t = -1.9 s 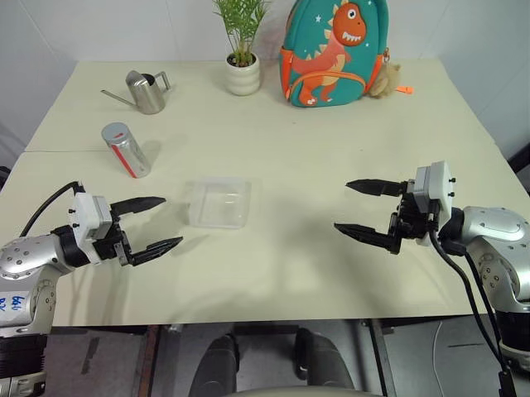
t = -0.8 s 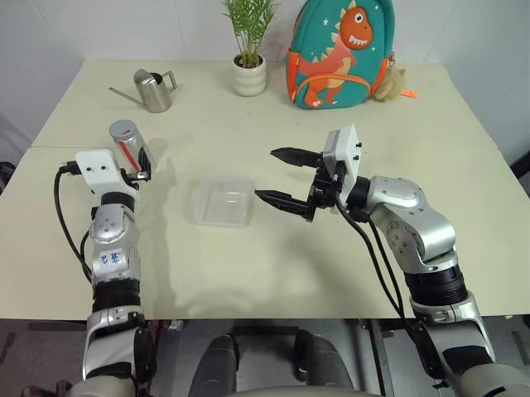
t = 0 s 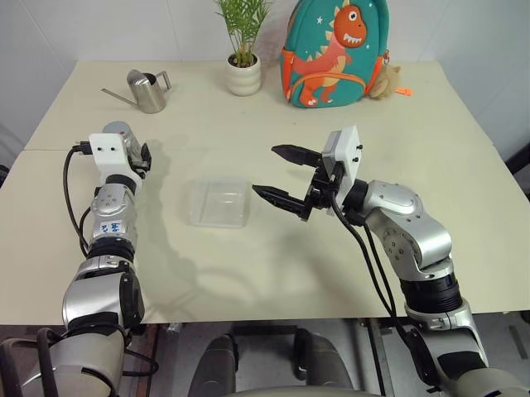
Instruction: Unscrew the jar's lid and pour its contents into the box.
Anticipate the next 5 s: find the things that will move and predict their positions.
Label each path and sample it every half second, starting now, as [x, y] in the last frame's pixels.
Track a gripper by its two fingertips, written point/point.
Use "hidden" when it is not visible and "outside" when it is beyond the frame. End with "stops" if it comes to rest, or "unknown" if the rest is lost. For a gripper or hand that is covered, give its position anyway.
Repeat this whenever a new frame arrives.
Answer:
silver jar with red stripe: [128, 150] [127, 138] [175, 166] [193, 177] [211, 189] [224, 196] [234, 202] [228, 196] [227, 194] [227, 191] [226, 190]
grey lid with red arrow: [117, 131] [115, 120] [165, 143] [185, 153] [205, 163] [220, 171] [230, 177] [224, 171] [224, 169] [223, 165] [222, 163]
left gripper: [115, 145]/[146, 143] [109, 135]/[140, 132] [174, 159]/[193, 173] [193, 168]/[210, 184] [212, 177]/[227, 195] [225, 183]/[239, 204] [234, 186]/[243, 212] [229, 179]/[241, 208] [229, 179]/[240, 204] [229, 176]/[240, 200] [228, 175]/[239, 199]
right gripper: [271, 149]/[252, 186] [275, 155]/[256, 192] [234, 108]/[214, 152] [221, 124]/[205, 162] [207, 139]/[195, 171] [201, 151]/[194, 181] [208, 159]/[217, 204] [218, 148]/[233, 199] [198, 143]/[198, 191] [216, 135]/[213, 181] [215, 130]/[213, 178]

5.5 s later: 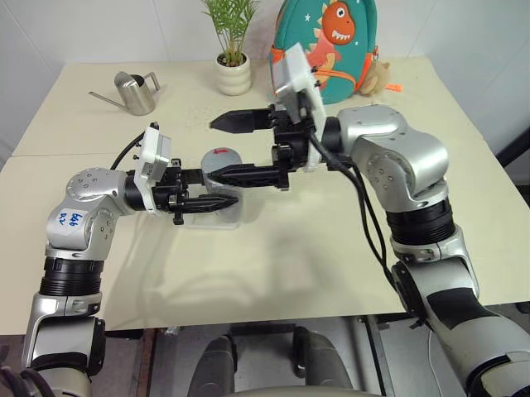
silver jar with red stripe: [225, 189] [227, 190] [229, 190] [229, 192] [227, 193] [226, 197] [216, 188] [197, 168] [166, 151] [154, 146] [181, 127]
grey lid with red arrow: [221, 163] [223, 163] [224, 164] [224, 166] [224, 166] [262, 111] [325, 189] [324, 204] [330, 209] stops
left gripper: [227, 175]/[238, 199] [229, 175]/[241, 200] [230, 175]/[243, 200] [230, 177]/[242, 202] [229, 178]/[242, 202] [227, 184]/[239, 208] [218, 177]/[230, 198] [196, 158]/[212, 177] [165, 142]/[181, 158] [156, 142]/[167, 151] [188, 139]/[188, 114]
right gripper: [209, 125]/[207, 175] [208, 131]/[204, 179] [214, 133]/[213, 179] [219, 137]/[217, 182] [213, 149]/[214, 183] [256, 98]/[247, 120] [322, 176]/[312, 192] [328, 170]/[313, 193] [292, 166]/[281, 203] [265, 171]/[257, 210] [266, 170]/[258, 208]

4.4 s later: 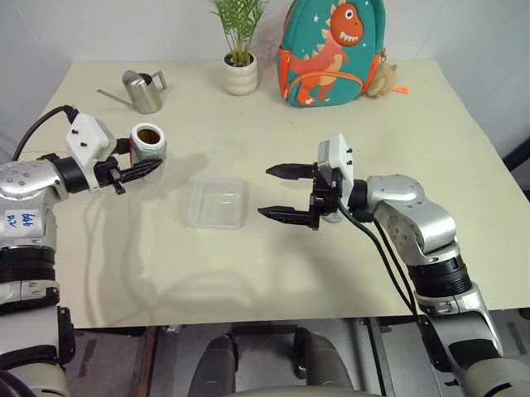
silver jar with red stripe: [148, 151] [177, 128] [197, 121] [203, 122] [178, 126] [135, 136] [99, 154] [62, 172] [48, 179] stops
small brown pellet: hidden hidden [218, 212] [223, 219] [227, 223] stops
left gripper: [149, 142]/[163, 160] [184, 141]/[182, 112] [206, 128]/[210, 118] [212, 127]/[218, 126] [190, 134]/[185, 118] [146, 144]/[131, 127] [100, 160]/[108, 152] [53, 177]/[86, 176] [58, 193]/[94, 207] [123, 198]/[146, 231] [151, 192]/[170, 232]
right gripper: [266, 171]/[258, 210] [263, 172]/[255, 209] [278, 163]/[269, 202] [285, 157]/[275, 197] [287, 161]/[277, 200] [287, 167]/[279, 205] [288, 170]/[280, 209] [289, 173]/[281, 213] [294, 177]/[286, 217] [308, 180]/[301, 221] [313, 184]/[308, 224]

